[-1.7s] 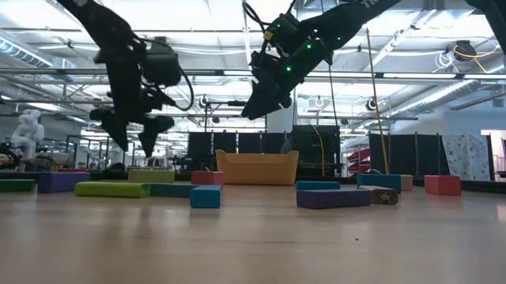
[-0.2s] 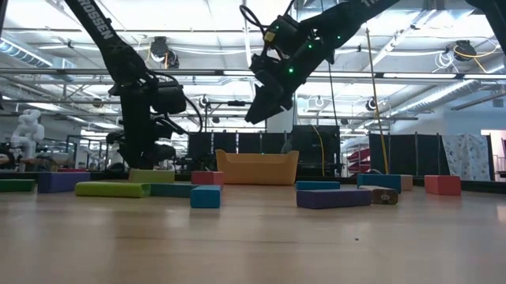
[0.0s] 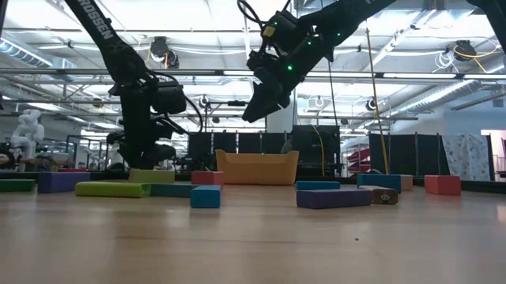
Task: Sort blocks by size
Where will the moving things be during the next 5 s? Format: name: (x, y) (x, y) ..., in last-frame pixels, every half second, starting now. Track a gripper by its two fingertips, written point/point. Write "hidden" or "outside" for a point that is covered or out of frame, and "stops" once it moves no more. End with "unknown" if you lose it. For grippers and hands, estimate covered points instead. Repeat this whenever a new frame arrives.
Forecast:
orange block: hidden hidden (163, 151) (183, 118) (198, 95) (205, 83) (207, 81) (261, 110) (364, 96) (480, 49) hidden
robot's left gripper: (139, 175)/(147, 179) (138, 176)/(145, 179) (163, 150)/(167, 149) (183, 126)/(182, 119) (201, 101)/(198, 91) (209, 91)/(205, 79) (215, 82)/(211, 63) (218, 92)/(220, 77) (224, 83)/(229, 71) (225, 82)/(230, 70) (228, 78)/(233, 65)
robot's right gripper: (243, 118)/(249, 120) (252, 126)/(258, 125) (259, 130)/(258, 127) (233, 107)/(227, 99) (222, 93)/(215, 79) (216, 86)/(208, 73) (212, 80)/(208, 73) (262, 116)/(254, 112) (364, 85)/(353, 87) outside/(490, 42) outside

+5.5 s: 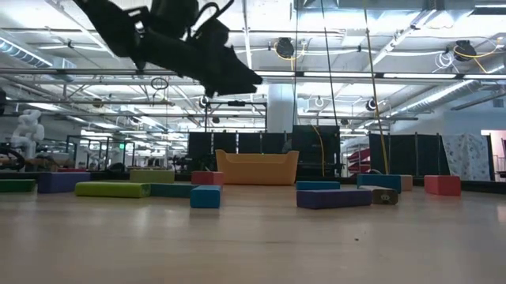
robot's left gripper: (257, 88)/(262, 80) (299, 119)/(306, 114) (329, 136)/(337, 134) (351, 153)/(365, 151) (353, 165)/(371, 165) (356, 150)/(372, 148) (350, 159)/(365, 157) (335, 148)/(346, 147) (320, 133)/(328, 130) (290, 94)/(292, 85) (263, 63)/(265, 51)
robot's right gripper: outside outside outside outside outside outside (468, 68)/(463, 74) (431, 139)/(430, 133) (419, 167)/(416, 160) (390, 169)/(385, 163) (378, 178)/(372, 174)

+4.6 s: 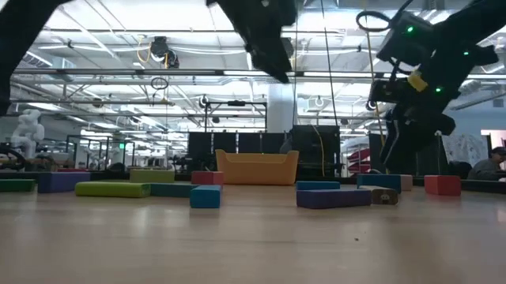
thick blue block: (379, 184) (386, 179) (393, 173) (401, 168) (455, 137) hidden hidden hidden hidden hidden hidden
robot's left gripper: (284, 80)/(286, 69) (258, 74)/(260, 63) (243, 128)/(247, 121) (242, 150)/(248, 144) (238, 156)/(245, 151) (246, 147)/(254, 142) (242, 148)/(253, 144) (210, 106)/(217, 102) (196, 75)/(203, 68) (221, 101)/(229, 98) (235, 134)/(243, 135)
robot's right gripper: (386, 168)/(381, 163) (377, 183)/(371, 179) (386, 192)/(383, 190) (412, 174)/(408, 175) (489, 125)/(480, 129) outside outside outside outside outside outside

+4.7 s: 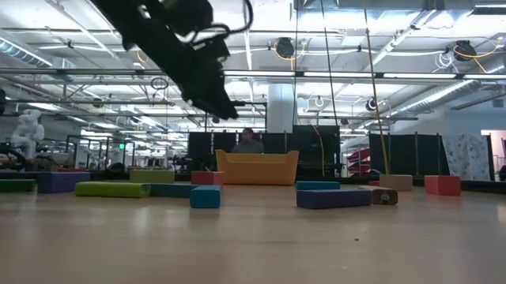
thick red block: (443, 185) (443, 185) (443, 185) (443, 185) (443, 185) (442, 185) (431, 181) (407, 155) (468, 114) hidden hidden
robot's left gripper: (228, 118)/(236, 118) (236, 138)/(244, 139) (234, 139)/(245, 138) (241, 133)/(249, 134) (240, 136)/(246, 138) (237, 140)/(241, 142) (238, 139)/(242, 141) (237, 138)/(244, 139) (238, 138)/(245, 138) (241, 135)/(249, 134) (244, 131)/(253, 130)
robot's right gripper: outside outside (467, 108)/(489, 106) (429, 159)/(453, 159) (428, 173)/(451, 172) (429, 192)/(455, 194) (434, 194)/(450, 194) (387, 162)/(397, 165) (488, 121)/(477, 133) outside outside

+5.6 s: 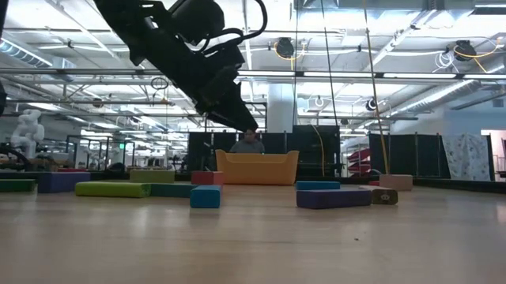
tan wooden block: (396, 183) (396, 183) (396, 183) (396, 183) (396, 183) (396, 183) (396, 183) (396, 183) (399, 182) (405, 169) (440, 140)
robot's right gripper: outside outside outside outside (409, 69)/(392, 90) (388, 132)/(376, 130) (396, 165)/(380, 160) (404, 179)/(387, 174) (401, 190)/(391, 186) (405, 187)/(397, 186) (415, 144)/(410, 149)

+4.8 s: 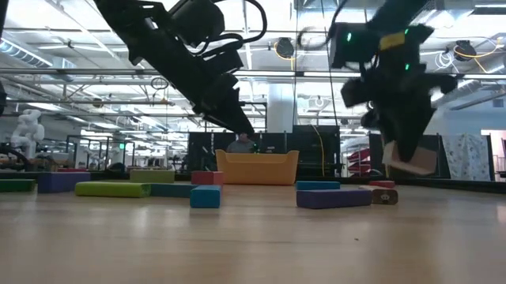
tan wooden block: (410, 159) (485, 111) hidden hidden hidden hidden hidden hidden hidden hidden hidden
robot's left gripper: (241, 130)/(251, 131) (244, 125)/(255, 126) (252, 113)/(264, 113) (254, 111)/(265, 112) (259, 103)/(270, 103) (257, 108)/(267, 109) (251, 119)/(260, 120) (251, 121)/(261, 120) (224, 118)/(231, 119) (172, 149)/(176, 149) (154, 167)/(158, 169)
robot's right gripper: (405, 162)/(398, 164) (472, 118)/(465, 127) outside outside outside outside outside (421, 75)/(424, 77) (315, 117)/(320, 118) (293, 118)/(296, 121) (292, 116)/(294, 119)

